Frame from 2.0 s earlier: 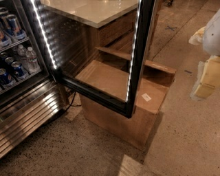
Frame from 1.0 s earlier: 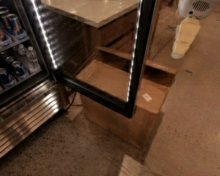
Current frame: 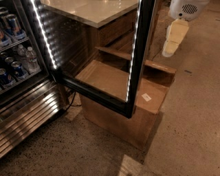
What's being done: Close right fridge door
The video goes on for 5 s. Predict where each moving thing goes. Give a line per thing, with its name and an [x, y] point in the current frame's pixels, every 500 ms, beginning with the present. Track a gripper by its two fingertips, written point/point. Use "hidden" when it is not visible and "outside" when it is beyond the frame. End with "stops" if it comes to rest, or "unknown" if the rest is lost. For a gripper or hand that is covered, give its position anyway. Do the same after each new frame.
robot gripper: [166, 55]/[170, 15] [159, 67]/[162, 29] [156, 72]/[158, 34] [155, 68]/[156, 42] [155, 63]/[155, 50] [154, 59]/[154, 56] [154, 59]/[154, 56] [157, 61]/[155, 57] [157, 63]/[155, 60] [153, 58]/[151, 55] [153, 55]/[152, 51]

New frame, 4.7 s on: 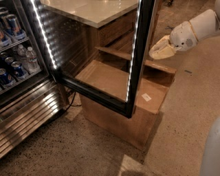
glass fridge door with steel frame: [97, 48] [97, 48] [97, 48] [97, 48] [96, 49] [95, 50] [94, 51] [92, 51] [91, 52] stops
robot gripper: [152, 56]/[150, 53] [153, 54]/[152, 50] [153, 52]/[152, 48] [150, 47]/[150, 43] [142, 49]/[141, 46] [133, 52]/[132, 49] [130, 53]/[129, 50] [123, 55]/[122, 52] [114, 58]/[113, 54] [109, 59]/[108, 56] [108, 59]/[107, 56]

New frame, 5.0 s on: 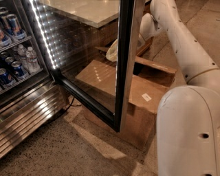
glass fridge door with steel frame: [90, 53] [90, 53] [91, 53] [89, 53] [86, 55] [84, 56] [83, 56] [78, 57] [66, 60] [70, 59] [74, 58]
robot gripper: [108, 59]/[107, 56] [108, 57]/[107, 54] [107, 56]/[106, 53] [101, 58]/[100, 55] [91, 62]/[90, 58] [88, 62]/[86, 58] [85, 62]/[83, 59] [80, 62]/[78, 59] [71, 63]/[69, 59] stops

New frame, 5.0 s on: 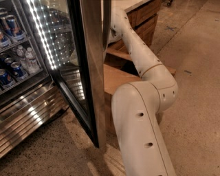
glass fridge door with steel frame: [74, 58] [70, 59] [69, 59] [68, 60] [67, 60] [55, 62] [42, 63] [35, 62] [37, 57] [38, 60] [38, 60]
robot gripper: [72, 63]/[70, 60] [70, 63]/[68, 60] [72, 65]/[70, 62] [73, 66]/[71, 63] [70, 65]/[68, 62] [63, 63]/[60, 61] [53, 65]/[51, 62] [47, 67]/[44, 64] [47, 67]/[44, 64] [40, 68]/[37, 66] [34, 68]/[31, 66]

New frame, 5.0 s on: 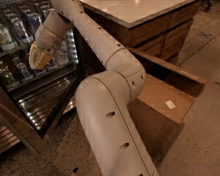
glass fridge door with steel frame: [38, 60] [38, 59] [39, 58] [40, 57] [43, 55] [44, 54] stops
robot gripper: [34, 68]/[31, 66] [31, 70]/[28, 67] [28, 71]/[24, 69] [25, 72]/[21, 70] [21, 72]/[18, 70] [19, 72]/[16, 70] [19, 71]/[15, 69] [22, 64]/[19, 61] [24, 61]/[22, 58] [26, 67]/[24, 64] [25, 68]/[23, 65]

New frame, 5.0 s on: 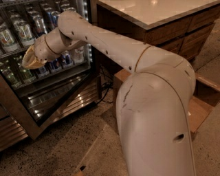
glass fridge door with steel frame: [45, 56] [45, 56] [45, 55] [45, 55] [44, 55] [48, 53] [60, 49] [73, 45] [90, 42] [113, 43] [113, 43]
robot gripper: [25, 68]/[23, 65] [25, 66]/[23, 63] [27, 63]/[25, 60] [31, 59]/[29, 57] [36, 56]/[34, 53] [40, 53]/[38, 50] [40, 52]/[38, 50] [39, 53]/[37, 50] [37, 56]/[36, 53] [38, 54]/[36, 52] [38, 54]/[36, 51]

